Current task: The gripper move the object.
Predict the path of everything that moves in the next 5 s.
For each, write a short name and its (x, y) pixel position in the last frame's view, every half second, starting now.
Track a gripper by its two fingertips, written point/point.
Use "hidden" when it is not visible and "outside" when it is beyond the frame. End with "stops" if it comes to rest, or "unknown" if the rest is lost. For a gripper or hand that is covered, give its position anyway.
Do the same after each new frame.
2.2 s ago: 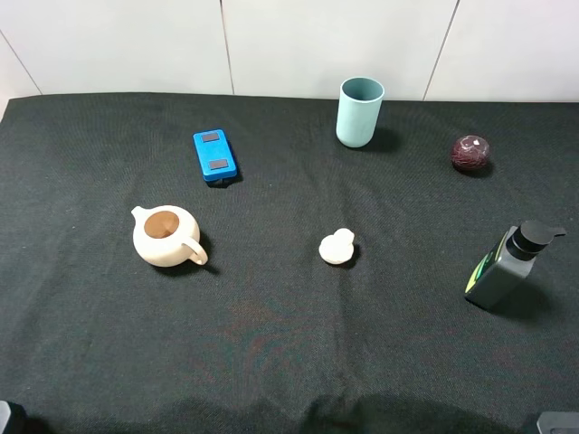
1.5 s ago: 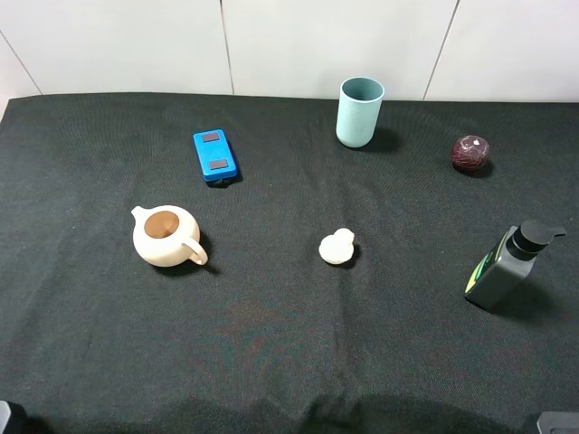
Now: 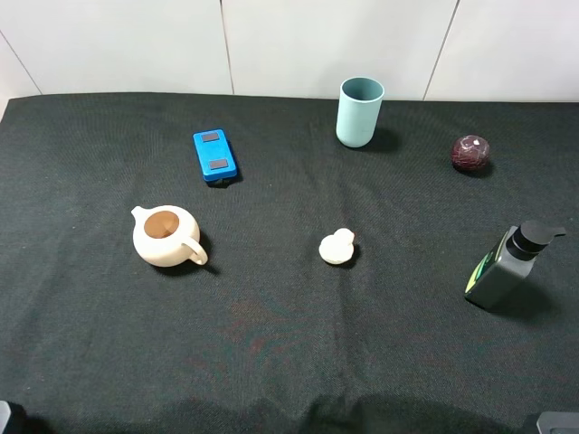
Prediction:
black robot gripper: outside outside outside (514, 87)/(576, 88) (484, 108)/(554, 111) (459, 128)/(521, 133) (446, 136)/(504, 142) (438, 150)/(493, 155) (434, 161)/(488, 166) (440, 167)/(481, 170) (448, 164)/(482, 167)

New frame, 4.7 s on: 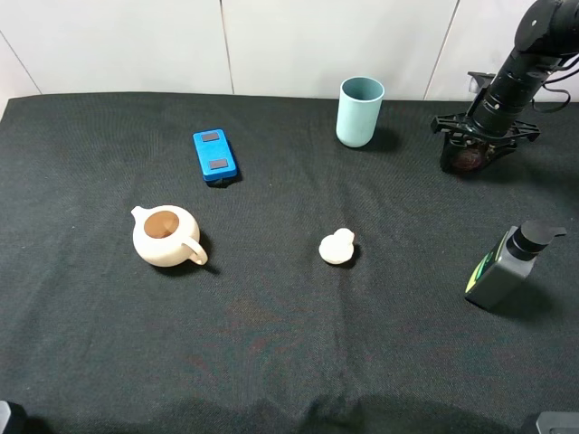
dark purple round fruit: (466, 156) (473, 148) (485, 132) (488, 117) (457, 98) (393, 104) (333, 101) (293, 117) (266, 140) (253, 154) (266, 155)
black robot gripper: (445, 168)/(478, 171) (450, 160)/(486, 163) (460, 146)/(499, 149) (461, 133)/(503, 135) (431, 118)/(474, 116) (368, 127)/(411, 119) (309, 126)/(350, 110) (273, 139)/(312, 125) (249, 161)/(284, 149) (238, 172)/(271, 162) (250, 174)/(281, 159)

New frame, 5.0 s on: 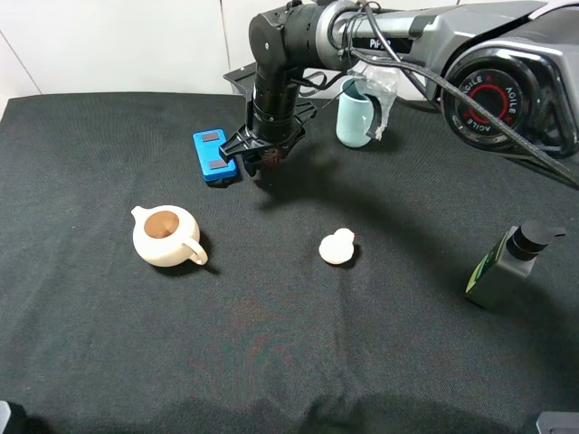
black robot gripper: (252, 175)/(282, 159) (252, 176)/(284, 160) (246, 178)/(292, 152) (248, 174)/(295, 146) (251, 159)/(302, 128) (266, 130)/(321, 98) (295, 102)/(356, 72) (349, 87)/(414, 61) (433, 89)/(498, 72) (514, 91)/(577, 81) outside

